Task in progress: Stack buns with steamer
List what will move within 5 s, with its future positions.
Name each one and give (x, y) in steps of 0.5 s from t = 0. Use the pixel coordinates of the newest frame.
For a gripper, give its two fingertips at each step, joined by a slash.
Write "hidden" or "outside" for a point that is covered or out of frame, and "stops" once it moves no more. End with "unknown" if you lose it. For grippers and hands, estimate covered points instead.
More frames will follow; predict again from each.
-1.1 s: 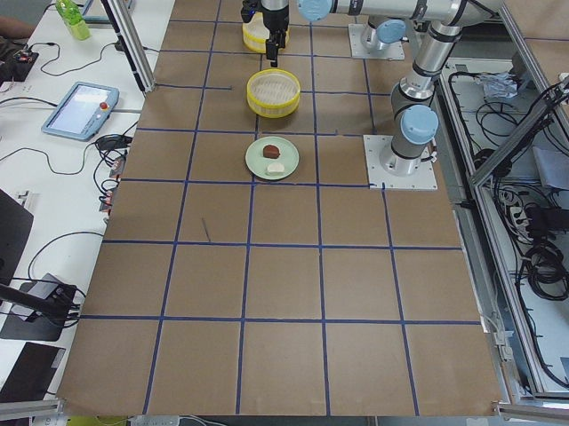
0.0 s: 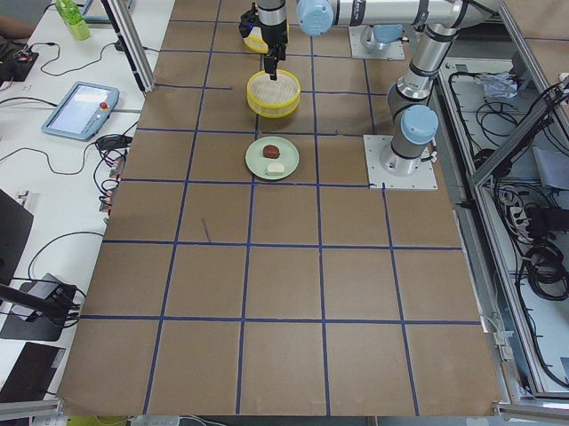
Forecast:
white bun: (276, 168) (276, 168) (276, 168) (276, 168) (274, 159) (271, 136) (269, 95) (269, 90) (269, 95) (269, 99) hidden
yellow steamer tier: (266, 33) (266, 33) (266, 33) (266, 33) (267, 31) (269, 30) hidden hidden hidden (268, 62) (271, 76)
left gripper: (274, 80)/(270, 74) (274, 112)/(269, 106) (272, 140)/(267, 134) (269, 167)/(265, 161) (268, 162)/(265, 156) (267, 136)/(264, 131) (265, 96)/(263, 90) (263, 90)/(262, 85) (262, 94)/(261, 89) (261, 100)/(260, 95) (262, 128)/(260, 122)
right gripper: outside outside outside (269, 17)/(268, 13) (269, 18)/(268, 14) (269, 19)/(268, 14) outside outside outside (270, 46)/(270, 42) (273, 56)/(271, 51)

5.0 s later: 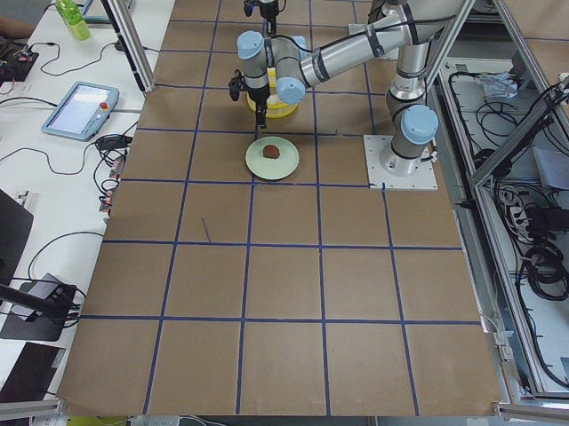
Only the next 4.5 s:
brown bun: (271, 152) (269, 151) (266, 150) (264, 148) (265, 124) (266, 100) (268, 77) (269, 81) (271, 85) (272, 88)
left gripper: (262, 128)/(260, 122) (262, 136)/(261, 130) (262, 143)/(261, 138) (261, 150)/(261, 145) (264, 126)/(264, 120) (267, 101)/(267, 96) (271, 78)/(270, 73) (275, 75)/(274, 69) (280, 71)/(278, 66) (283, 69)/(281, 64)

